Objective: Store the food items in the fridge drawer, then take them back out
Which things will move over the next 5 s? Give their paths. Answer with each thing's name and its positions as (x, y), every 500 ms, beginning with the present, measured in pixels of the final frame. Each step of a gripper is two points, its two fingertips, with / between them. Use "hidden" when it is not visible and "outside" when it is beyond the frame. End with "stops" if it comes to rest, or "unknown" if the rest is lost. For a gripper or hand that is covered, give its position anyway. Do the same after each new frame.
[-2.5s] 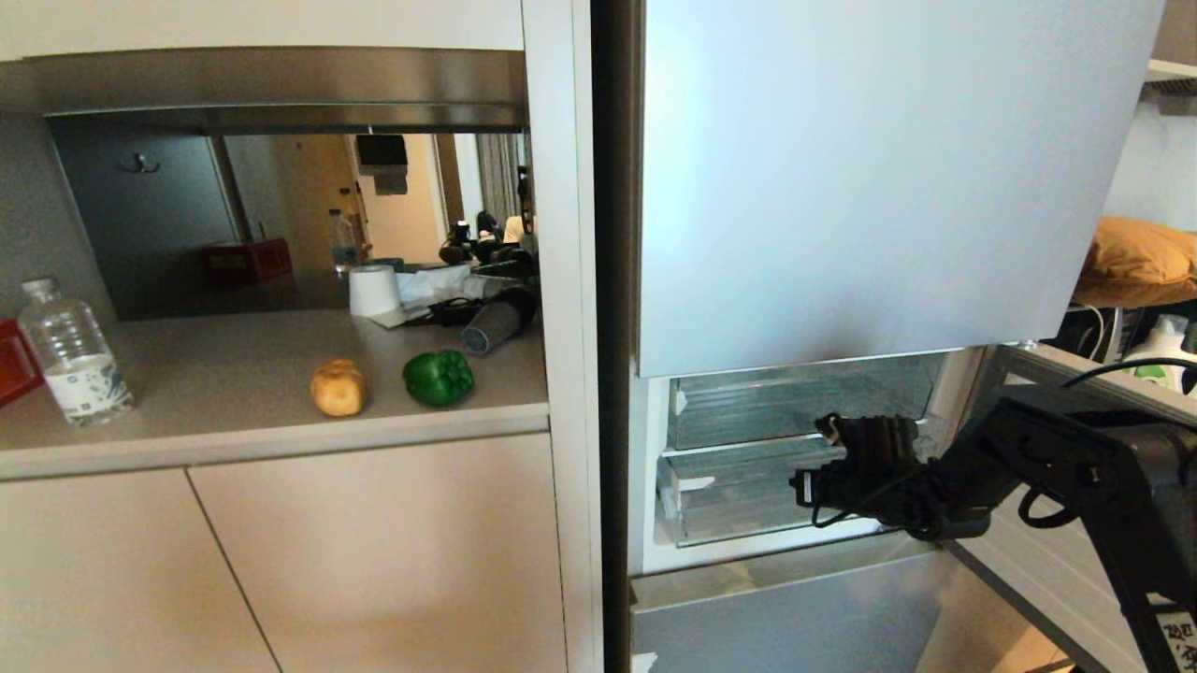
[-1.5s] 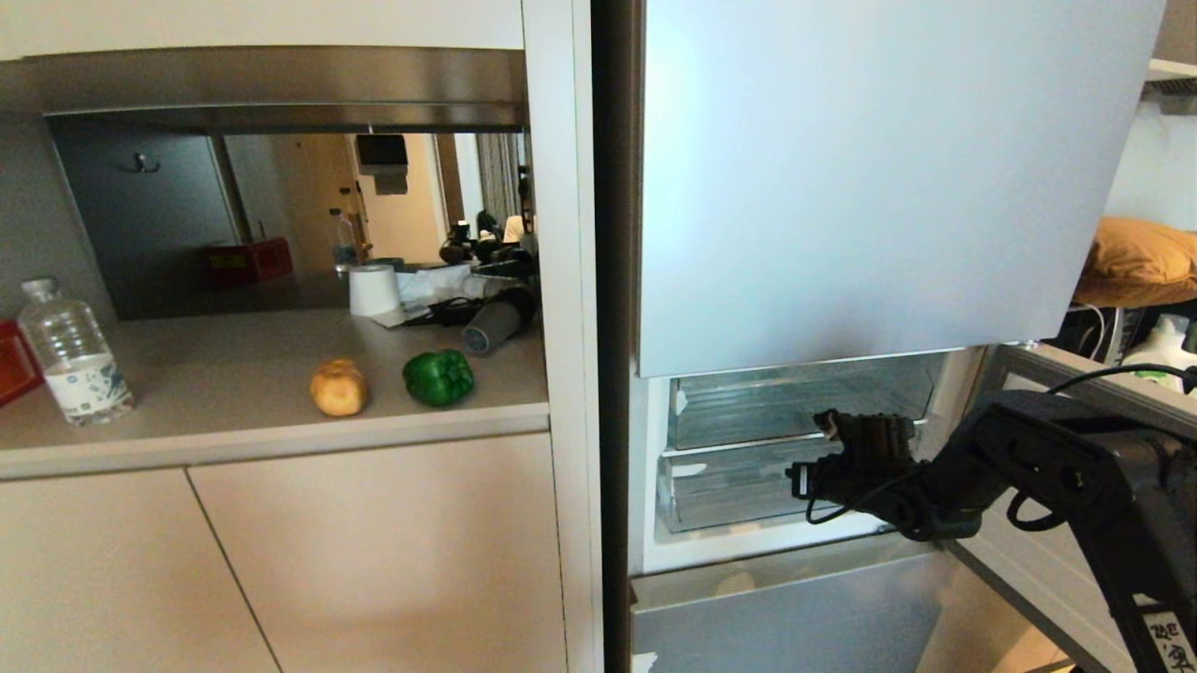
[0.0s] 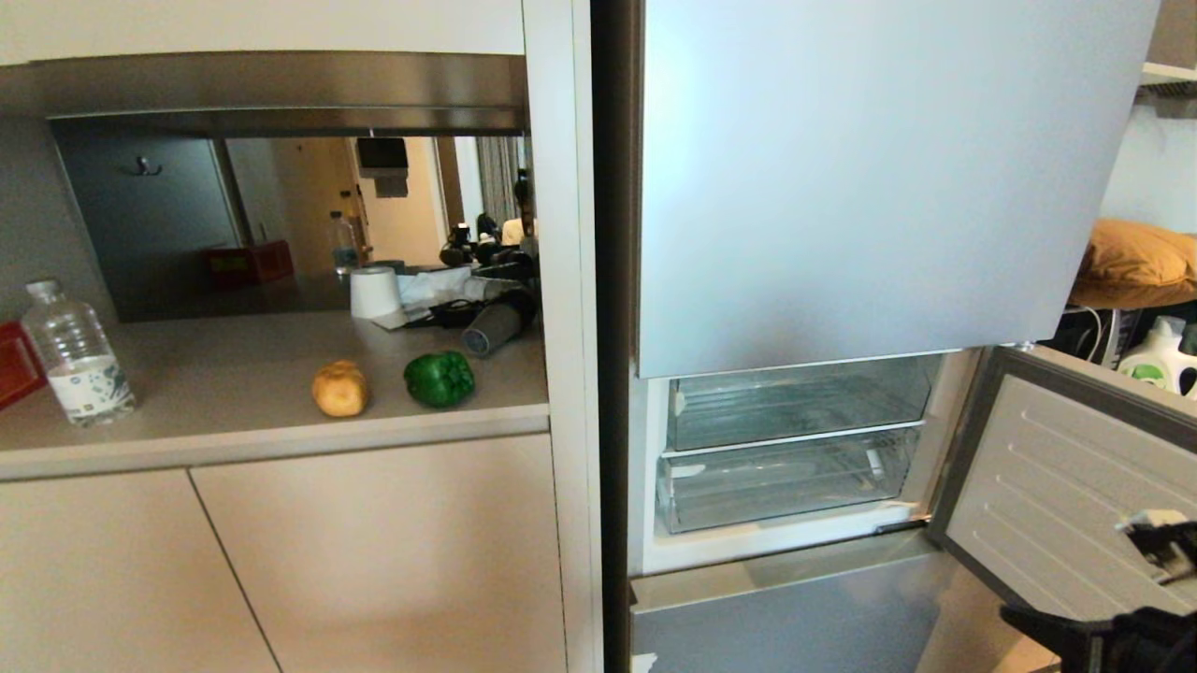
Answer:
silver middle fridge door: (1092, 509) (1092, 509) (1092, 509) (1092, 509) (1068, 509) (1004, 503) (864, 477) (849, 475) stops
clear plastic fridge drawer: (787, 479) (787, 479) (787, 479) (787, 479) (742, 475) (647, 471) (509, 479) stops
robot's right gripper: (1022, 615)/(1024, 615) outside outside (1045, 630)/outside outside outside outside outside outside outside outside

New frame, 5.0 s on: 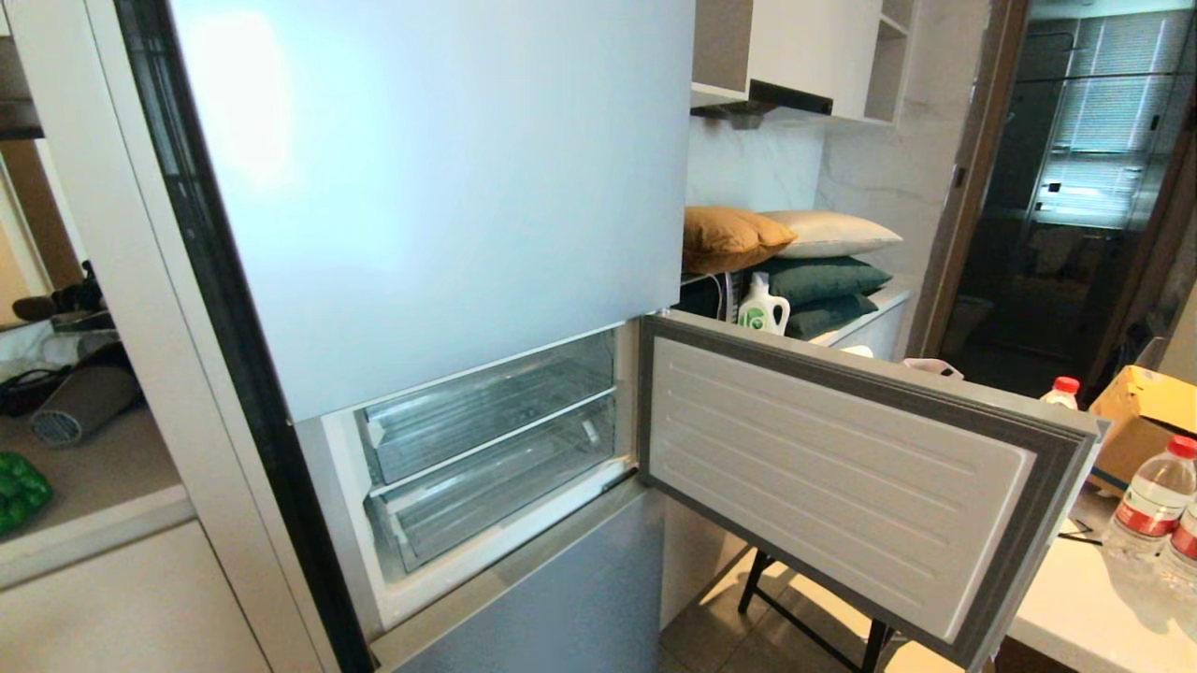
silver middle fridge door: (849, 475) (849, 474) (839, 461) (823, 445) stops
clear plastic fridge drawer: (499, 479) (500, 477) (505, 466) (512, 452) stops
robot's right gripper: outside outside outside outside outside outside outside outside (1194, 458)/(1195, 459) (1122, 428)/(1123, 428) (1064, 416)/(1065, 417)

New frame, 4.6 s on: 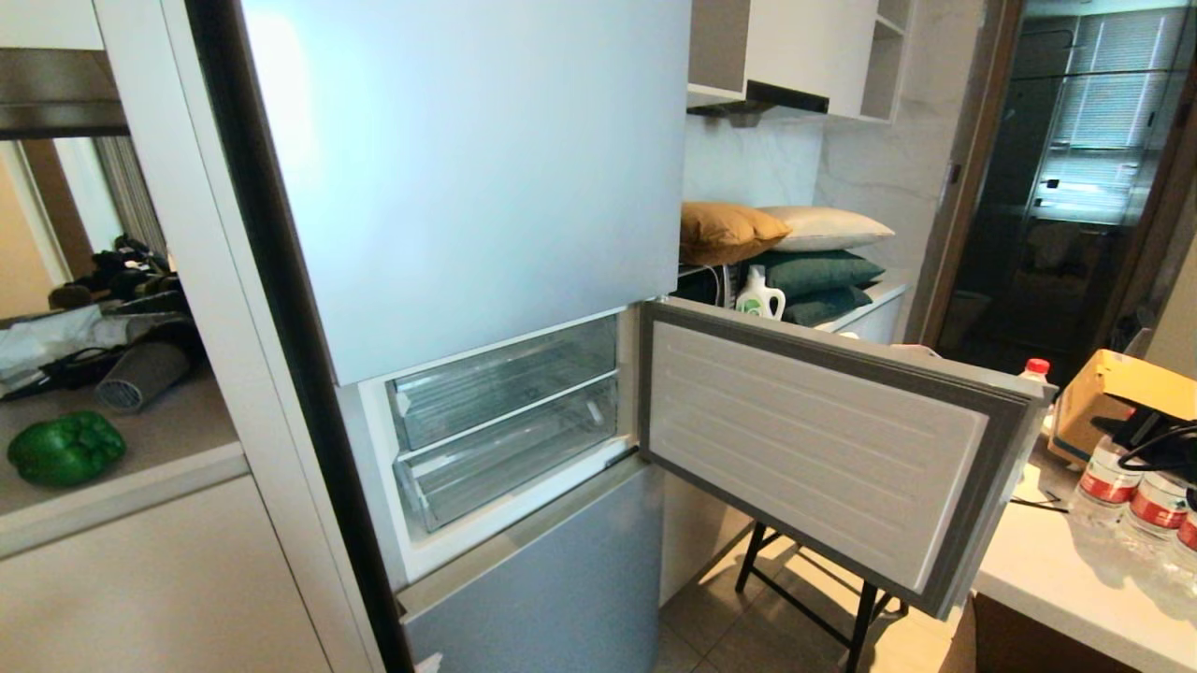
silver middle fridge door: (823, 445) (823, 446) (823, 447) (818, 459) (788, 484) (699, 502) (591, 507) (581, 503) (621, 512) (650, 512) (605, 509)
robot's right gripper: (1107, 426)/(1108, 427) (1054, 417)/(1055, 417) (1014, 434)/(1015, 434) (990, 463)/(991, 464) (922, 496)/(923, 497) (787, 509)/(788, 509) (789, 504)/(790, 504) (796, 498)/(796, 498) (728, 475)/(729, 475) (696, 495)/(697, 496) (643, 487)/(645, 487)

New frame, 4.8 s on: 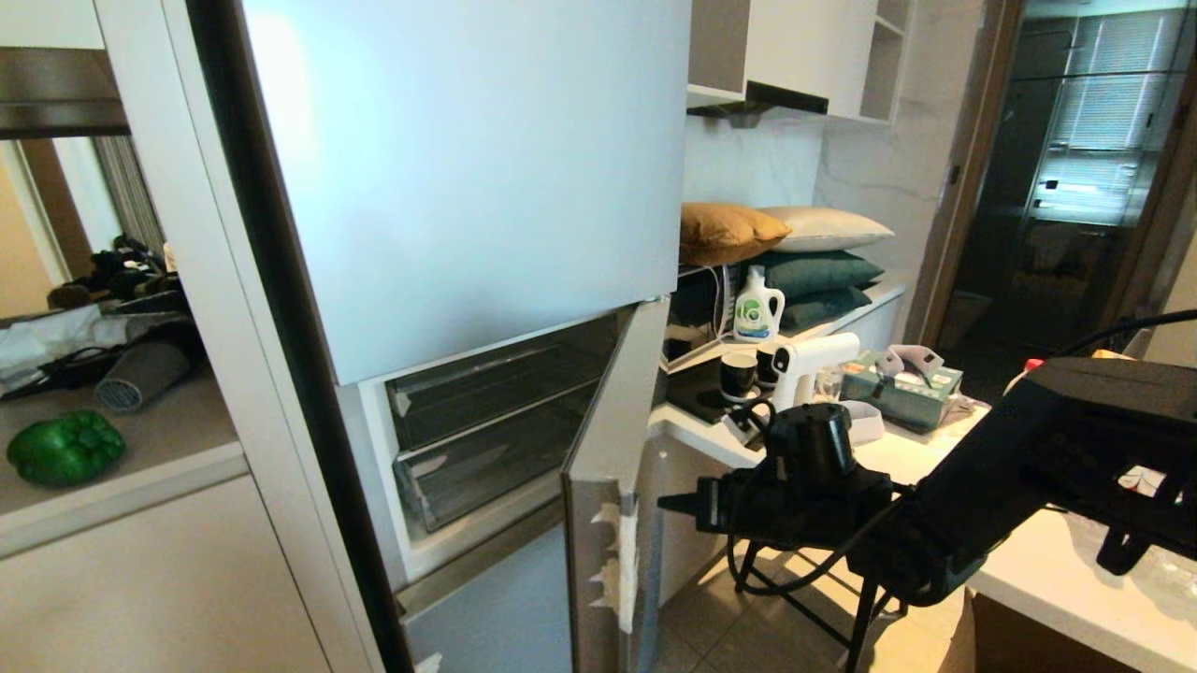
silver middle fridge door: (619, 512) (585, 504) (557, 494) (545, 485) (537, 479) (526, 467) (514, 454) stops
robot's right gripper: (667, 500)/(668, 500) (613, 452)/(614, 452) (573, 425)/(574, 425) (548, 413)/(549, 413) (541, 408)/(542, 408) (537, 391)/(539, 391) (538, 395)/(540, 395) (563, 398)/(565, 398) (756, 381)/(757, 380) (1070, 547)/(1073, 547) outside

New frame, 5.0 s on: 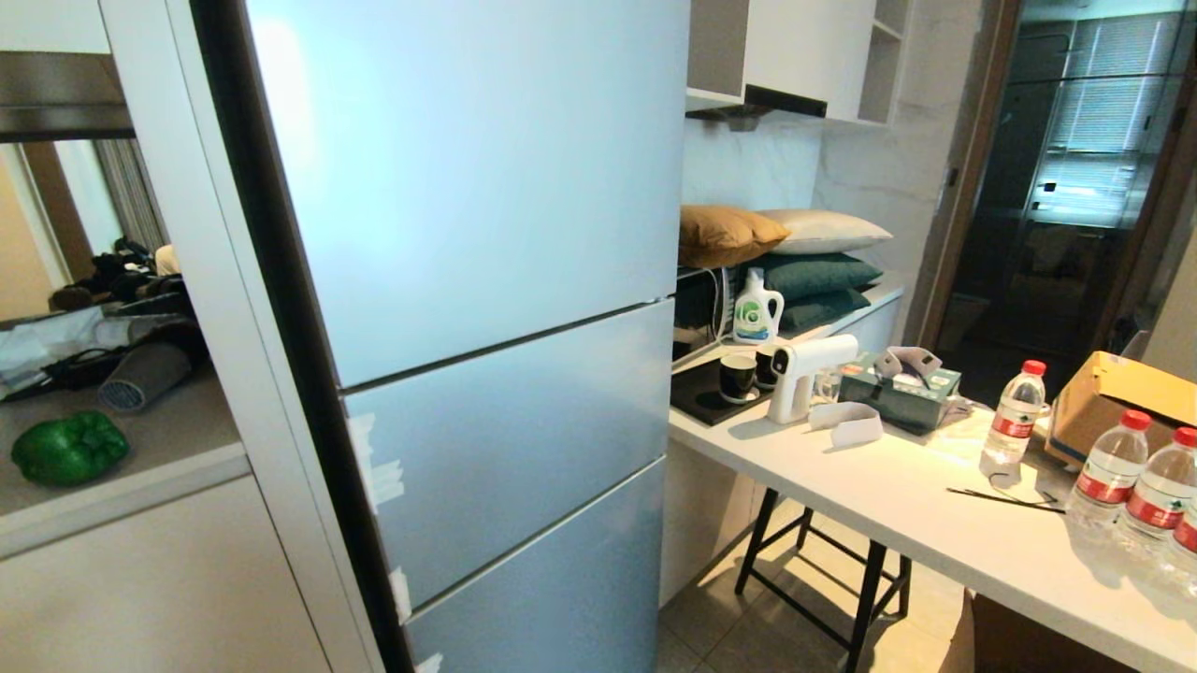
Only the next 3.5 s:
silver middle fridge door: (514, 454) (514, 454) (511, 455) (508, 456) (547, 457) (704, 458) (862, 460) (919, 465)

